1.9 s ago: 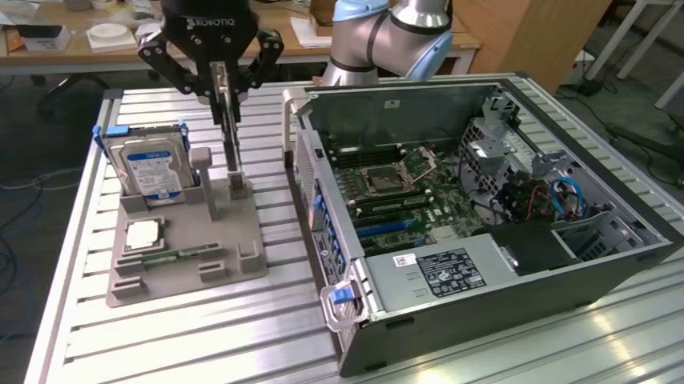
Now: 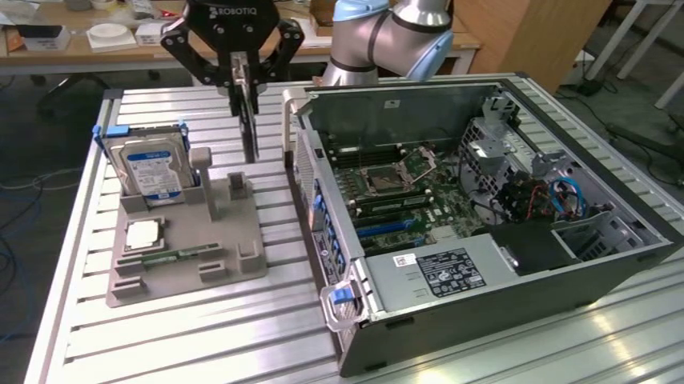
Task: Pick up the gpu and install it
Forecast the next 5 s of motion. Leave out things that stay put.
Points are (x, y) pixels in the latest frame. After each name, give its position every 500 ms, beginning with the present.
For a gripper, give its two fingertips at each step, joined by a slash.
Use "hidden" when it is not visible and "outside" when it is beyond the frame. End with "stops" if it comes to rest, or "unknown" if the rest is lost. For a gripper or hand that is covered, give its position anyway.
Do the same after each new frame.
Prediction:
graphics card: (247, 112) (259, 111) (272, 109) (285, 108) (297, 106) (309, 105) (321, 104) (337, 103) (351, 101) (364, 100) (373, 99)
gripper: (251, 112)/(237, 113) (261, 111)/(247, 112) (273, 110)/(260, 111) (286, 109)/(272, 110) (300, 107)/(287, 109) (310, 107)/(297, 108) (321, 106)/(308, 107) (336, 104)/(324, 106) (351, 103)/(339, 104) (364, 102)/(352, 103) (373, 101)/(362, 102)

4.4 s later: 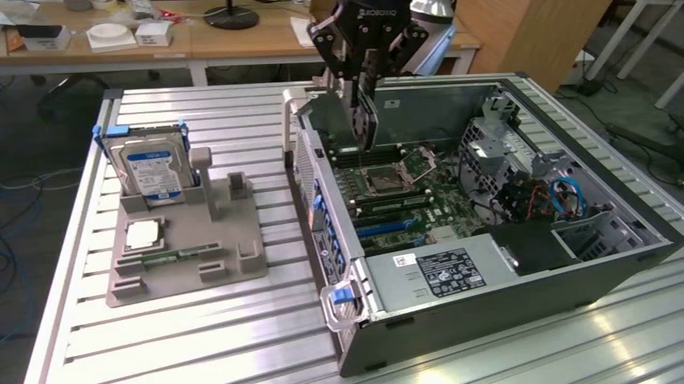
graphics card: (362, 100) (371, 99) (379, 98) (388, 97) (397, 97) (404, 97) (411, 96) (420, 95) (428, 95) (434, 95) (436, 95)
gripper: (361, 102)/(349, 104) (372, 102)/(360, 103) (381, 101)/(369, 102) (390, 100)/(379, 101) (398, 99)/(387, 100) (406, 99)/(395, 100) (414, 98)/(403, 99) (423, 97)/(412, 98) (432, 96)/(421, 97) (441, 96)/(431, 97) (445, 95)/(435, 96)

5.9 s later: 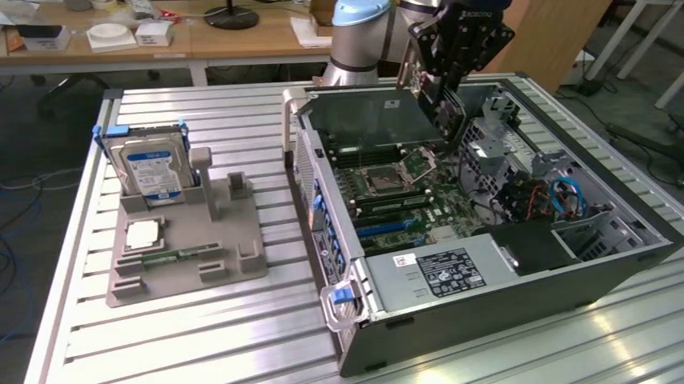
graphics card: (439, 95) (438, 94) (436, 94) (434, 94) (432, 95) (429, 95) (427, 95) stops

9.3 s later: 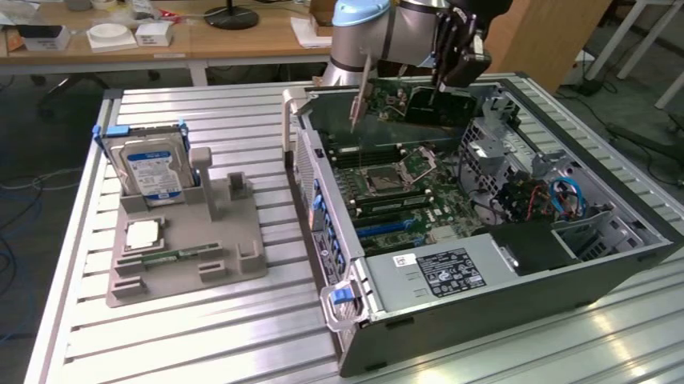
graphics card: (418, 102) (418, 103) (418, 104) (419, 105) (421, 106) (422, 108) (424, 109) (425, 110) (424, 113) (424, 117) (423, 120)
gripper: (435, 96)/(437, 103) (434, 96)/(438, 103) (434, 96)/(438, 103) (434, 97)/(439, 103) (437, 96)/(442, 103) (441, 97)/(447, 103) (442, 98)/(448, 105) (442, 100)/(447, 107) (442, 102)/(447, 109) (442, 106)/(447, 113) (441, 110)/(446, 117)

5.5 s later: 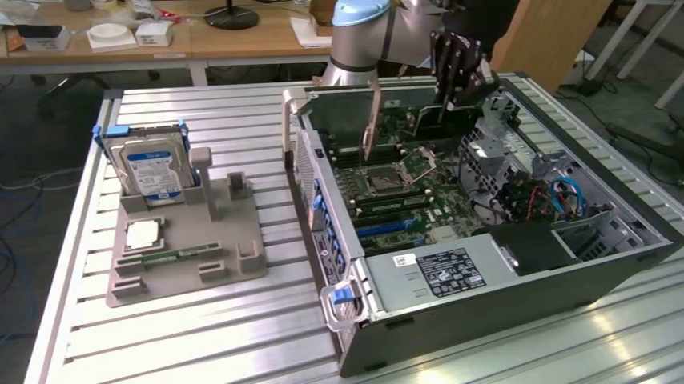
graphics card: (422, 123) (421, 125) (421, 128) (420, 130) (419, 133) (417, 137) (416, 141) (416, 145) (417, 151) (419, 157) (418, 163)
gripper: (440, 112)/(445, 119) (439, 114)/(444, 121) (439, 116)/(443, 123) (438, 118)/(442, 125) (437, 122)/(441, 129) (434, 126)/(439, 133) (433, 129)/(438, 137) (434, 133)/(439, 141) (436, 138)/(440, 146) (438, 145)/(442, 153) (436, 151)/(441, 159)

